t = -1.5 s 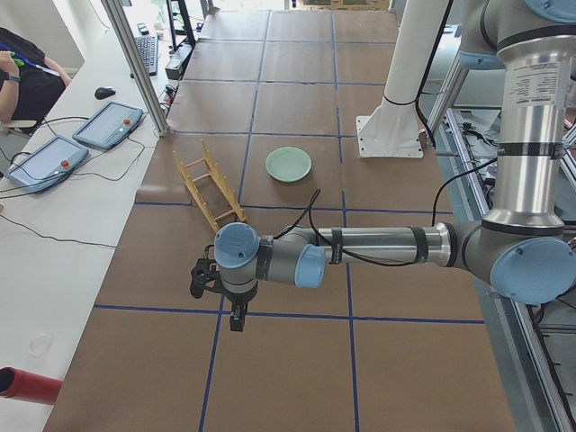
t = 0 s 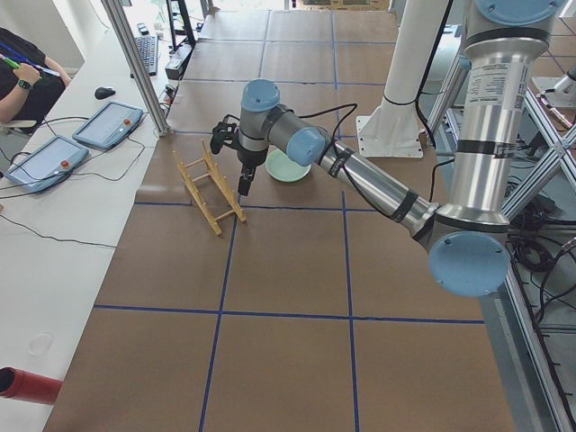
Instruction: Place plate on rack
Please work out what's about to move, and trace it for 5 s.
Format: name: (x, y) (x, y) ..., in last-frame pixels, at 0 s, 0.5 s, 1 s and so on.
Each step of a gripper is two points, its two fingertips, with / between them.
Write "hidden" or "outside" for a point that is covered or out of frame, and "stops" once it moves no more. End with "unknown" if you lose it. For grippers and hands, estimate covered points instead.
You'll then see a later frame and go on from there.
light green plate: (288, 164) (288, 164) (288, 164) (288, 164) (288, 164) (288, 164) (288, 164) (288, 164) (290, 163) (292, 156) (282, 134)
robot's left gripper: (243, 199)/(251, 175) (257, 152)/(260, 133) (270, 138)/(270, 123) (277, 145)/(276, 132) (282, 152)/(281, 139) (287, 156)/(286, 143) (289, 157)/(288, 145) (291, 155)/(290, 149) (291, 152)/(291, 151) (292, 143)/(292, 142) (278, 113)/(278, 113)

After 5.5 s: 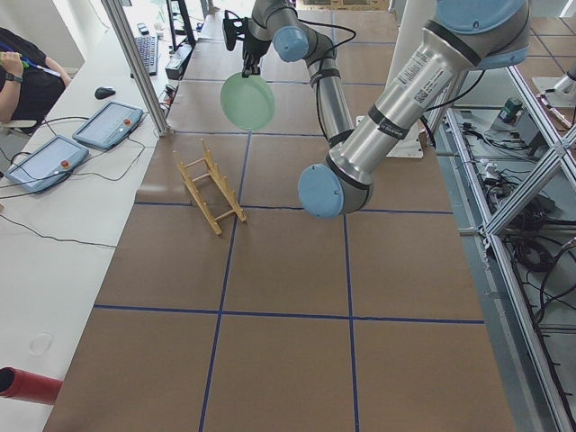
light green plate: (248, 101) (241, 104) (235, 107) (221, 113) (200, 122) (190, 127) (184, 130) (178, 132) (179, 134) (180, 136) (183, 138)
robot's left gripper: (246, 80)/(246, 79) (242, 75)/(242, 75) (237, 78)/(237, 77) (220, 93)/(220, 92) (203, 98)/(203, 98) (187, 102)/(187, 101) (186, 105)/(186, 104) (184, 107)/(184, 106) (184, 110)/(184, 109) (185, 112)/(185, 111) (187, 114)/(187, 113)

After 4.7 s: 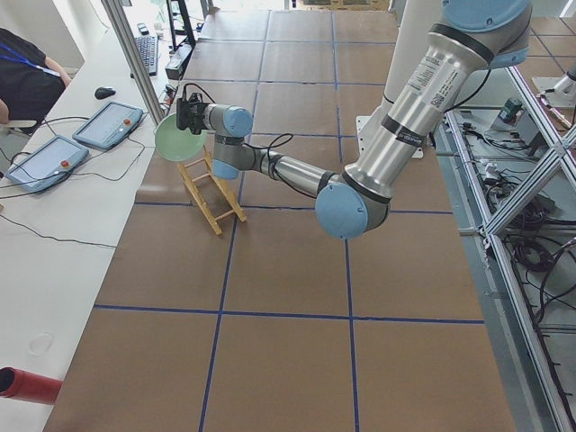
light green plate: (180, 137) (186, 138) (189, 141) (190, 147) (191, 151) stops
robot's left gripper: (185, 113)/(185, 112) (190, 114)/(190, 114) (194, 119)/(194, 118) (194, 124)/(194, 123) (193, 129)/(193, 128) (193, 137)/(194, 122) (191, 144)/(193, 119) (189, 152)/(194, 126) (199, 185)/(208, 159) (207, 218)/(218, 196) (213, 253)/(228, 232)

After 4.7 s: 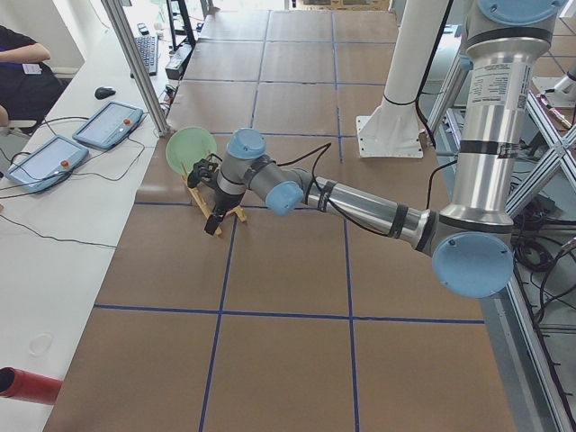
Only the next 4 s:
robot's left gripper: (211, 236)/(224, 215) (219, 273)/(232, 248) (239, 309)/(245, 278) (248, 320)/(249, 286) (250, 317)/(250, 283) (246, 316)/(248, 282) (246, 316)/(248, 282) (249, 323)/(249, 289) (249, 323)/(249, 289)

